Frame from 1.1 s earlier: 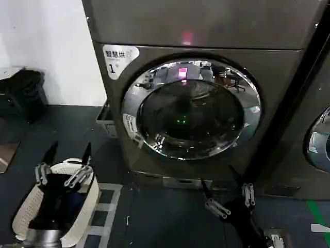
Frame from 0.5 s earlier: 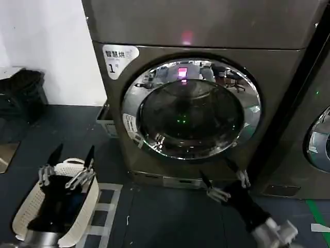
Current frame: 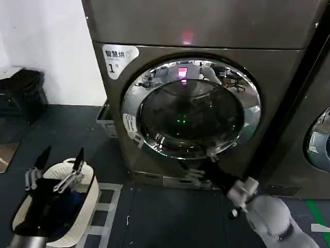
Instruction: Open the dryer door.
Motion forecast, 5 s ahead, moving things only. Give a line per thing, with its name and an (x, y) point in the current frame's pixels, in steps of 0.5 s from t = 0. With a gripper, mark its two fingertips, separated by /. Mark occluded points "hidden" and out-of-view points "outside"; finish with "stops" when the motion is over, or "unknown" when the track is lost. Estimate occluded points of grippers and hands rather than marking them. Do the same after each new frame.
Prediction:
round chrome-rimmed dryer door: (191, 110) (191, 110) (191, 110) (191, 111) (191, 117) (190, 123) (191, 130) (195, 139) (200, 148) (229, 165) (290, 175)
robot's left gripper: (48, 148)/(81, 150) (50, 152)/(82, 154) (51, 154)/(82, 155) (49, 152)/(81, 153) (45, 151)/(77, 151) (34, 131)/(66, 133) (68, 128)/(87, 133) (123, 123)/(135, 130) (175, 131)/(184, 144) (214, 141)/(223, 158) (251, 152)/(263, 172)
robot's right gripper: (180, 148)/(195, 133) (153, 138)/(166, 122) (138, 133)/(151, 119) (135, 130)/(148, 116) (132, 133)/(145, 118) (138, 168)/(143, 147) (161, 208)/(158, 179) (212, 217)/(210, 183) outside outside outside

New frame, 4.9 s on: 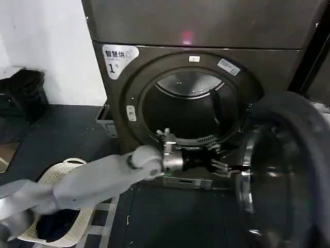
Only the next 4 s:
round chrome-rimmed dryer door: (285, 176) (309, 171) (317, 158) (318, 150) (316, 152) stops
robot's left gripper: (244, 152)/(256, 173) (268, 145)/(283, 166) (296, 141)/(315, 163) (254, 125)/(270, 149) (166, 140)/(175, 163) (91, 168)/(94, 189) (49, 186)/(42, 209) (43, 188)/(34, 212) (38, 194)/(27, 218)

